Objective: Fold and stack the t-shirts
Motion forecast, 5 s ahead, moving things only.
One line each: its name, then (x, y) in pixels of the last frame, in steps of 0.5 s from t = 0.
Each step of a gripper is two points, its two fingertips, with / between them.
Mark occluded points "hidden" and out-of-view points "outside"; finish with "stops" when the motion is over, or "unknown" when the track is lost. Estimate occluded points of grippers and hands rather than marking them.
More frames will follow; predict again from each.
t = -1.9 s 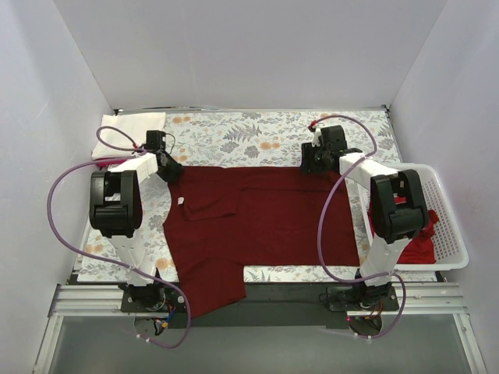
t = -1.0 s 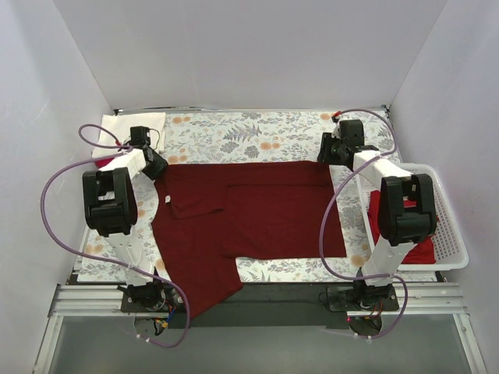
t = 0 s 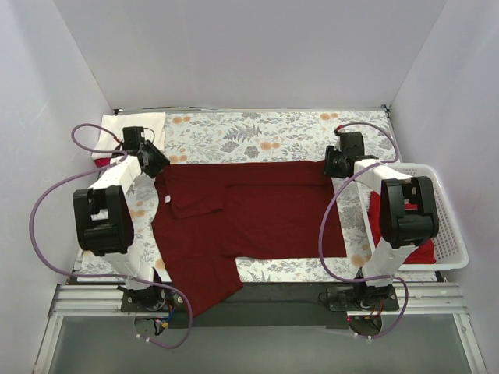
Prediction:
maroon t-shirt: (242, 221) (238, 216) (233, 208) (232, 206) (233, 205) (246, 193) (253, 189) (253, 189) (253, 189) (252, 189) (244, 192)
robot's left gripper: (163, 170)/(169, 164) (170, 169)/(175, 163) (174, 150)/(180, 144) (169, 151)/(177, 143) (162, 190)/(173, 182) (164, 192)/(175, 183) (171, 208)/(181, 200) (179, 228)/(188, 221) (177, 229)/(185, 223) (181, 224)/(182, 224) (167, 225)/(168, 225)
robot's right gripper: (322, 172)/(329, 173) (315, 160)/(321, 161) (319, 136)/(328, 139) (308, 144)/(316, 145) (301, 165)/(307, 166) (304, 144)/(311, 146) (310, 150)/(322, 152) (312, 189)/(326, 189) (316, 199)/(330, 198) (319, 204)/(333, 203) (327, 217)/(341, 217)

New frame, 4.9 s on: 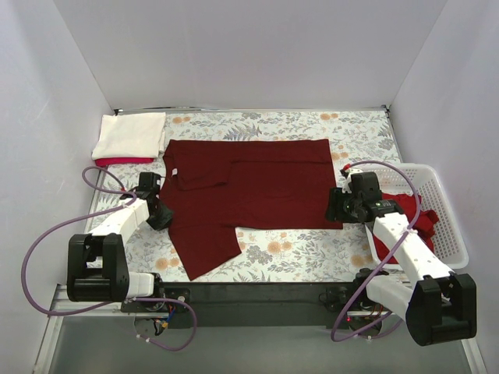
maroon t-shirt: (244, 192) (244, 192) (244, 192) (244, 192) (242, 185) (242, 176) stops
robot's left gripper: (168, 225)/(169, 224) (167, 225)/(168, 224) (167, 224)/(168, 223) (166, 223)/(167, 222) (163, 204)/(164, 203) (163, 182)/(164, 181) (168, 183)/(169, 182) (168, 182)/(169, 181) (167, 179)/(168, 178) (167, 174)/(168, 173) (159, 174)/(167, 166)
robot's right gripper: (326, 216)/(340, 216) (332, 224)/(344, 225) (332, 226)/(343, 227) (338, 226)/(338, 226) (339, 208)/(339, 208) (338, 189)/(338, 189) (334, 184)/(334, 184) (333, 185)/(333, 185) (333, 184)/(333, 184) (333, 184)/(333, 184) (324, 178)/(338, 179)

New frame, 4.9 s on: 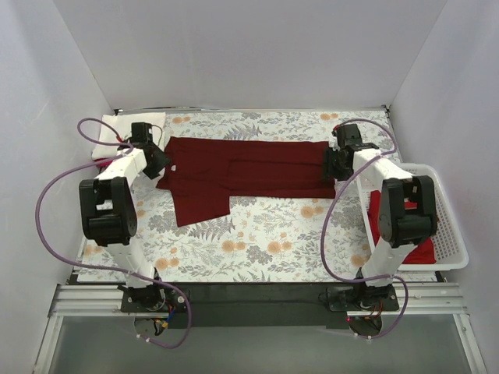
robot's left gripper: (159, 174)/(167, 166) (173, 195)/(192, 183) (190, 224)/(205, 218) (195, 221)/(198, 220) (197, 207)/(198, 207) (207, 150)/(208, 150) (199, 137)/(200, 137) (196, 138)/(210, 133) (153, 171)/(165, 161) (160, 193)/(163, 190) (154, 201)/(161, 194)
robot's right gripper: (324, 178)/(338, 179) (317, 185)/(338, 186) (312, 211)/(331, 210) (310, 217)/(329, 217) (309, 218)/(328, 217) (309, 217)/(328, 216) (308, 219)/(326, 218) (309, 212)/(328, 211) (316, 188)/(331, 188) (320, 193)/(331, 193) (321, 189)/(335, 189)

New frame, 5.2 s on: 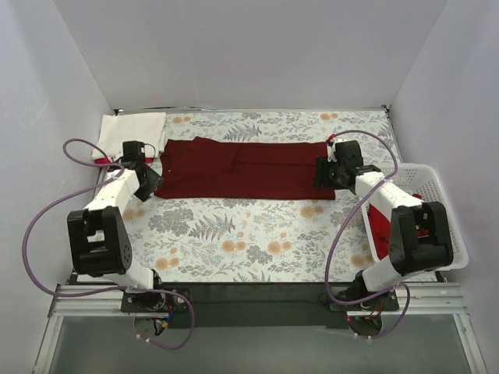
maroon t-shirt: (246, 169) (246, 169) (244, 183) (263, 203) (264, 204) (264, 204) (257, 196) stops
robot's left gripper: (151, 196)/(159, 187) (177, 184)/(187, 177) (179, 172)/(189, 167) (213, 151)/(225, 148) (220, 145)/(232, 141) (233, 164)/(243, 161) (241, 147)/(255, 144) (226, 127)/(246, 121) (202, 233)/(221, 227) (203, 246)/(221, 238) (211, 256)/(228, 250)
robot's right gripper: (314, 184)/(329, 184) (307, 191)/(321, 190) (278, 242)/(292, 236) (254, 284)/(267, 273) (269, 260)/(278, 254) (262, 276)/(269, 270) (227, 267)/(237, 258) (273, 241)/(290, 235) (294, 251)/(309, 249) (290, 250)/(303, 248) (291, 253)/(302, 252)

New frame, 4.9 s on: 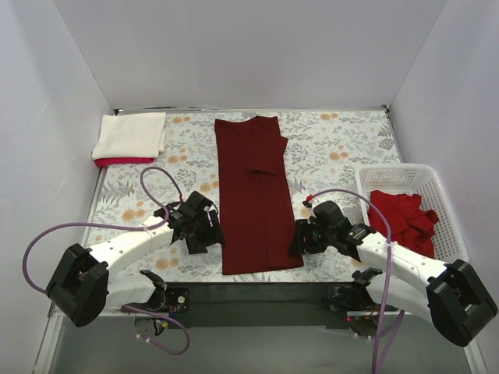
maroon t-shirt: (257, 196) (257, 196) (257, 196) (256, 196) (258, 204) (256, 191) (255, 185) stops
robot's left gripper: (208, 251)/(225, 244) (216, 262)/(229, 258) (223, 268)/(232, 266) (227, 270)/(229, 270) (224, 293)/(225, 293) (225, 208)/(226, 207) (220, 192)/(221, 192) (213, 192)/(227, 187) (233, 205)/(238, 204) (229, 220)/(233, 219) (227, 221)/(233, 220)
robot's right gripper: (289, 250)/(300, 249) (292, 256)/(303, 255) (293, 259)/(303, 259) (298, 264)/(298, 264) (304, 286)/(304, 286) (295, 216)/(295, 216) (293, 193)/(293, 193) (289, 194)/(297, 192) (272, 193)/(276, 192) (263, 188)/(266, 187) (263, 185)/(269, 183)

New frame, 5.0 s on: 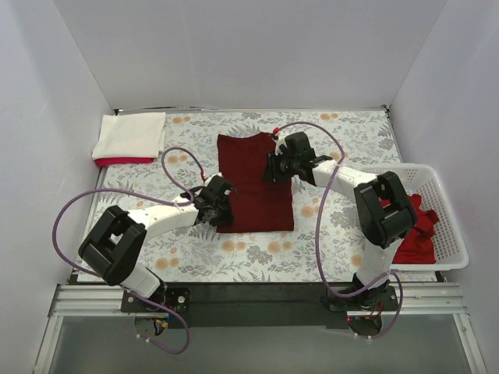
maroon t-shirt: (254, 183) (254, 183) (254, 183) (254, 183) (254, 183) (255, 189) (257, 209) (258, 218) (257, 204) (258, 200) (259, 199)
robot's left gripper: (228, 221)/(233, 220) (215, 224)/(233, 217) (216, 234)/(228, 229) (218, 232)/(228, 226) (213, 232)/(224, 226) (220, 229)/(221, 228) (216, 269)/(218, 269) (217, 219)/(219, 219) (217, 187)/(218, 186) (222, 174)/(223, 173) (215, 178)/(225, 171)
robot's right gripper: (263, 178)/(268, 177) (285, 219)/(299, 218) (289, 227)/(303, 228) (287, 225)/(299, 227) (285, 224)/(293, 226) (290, 228)/(290, 228) (294, 280)/(294, 280) (293, 237)/(293, 237) (299, 198)/(299, 198) (298, 182)/(298, 182) (295, 177)/(303, 178)

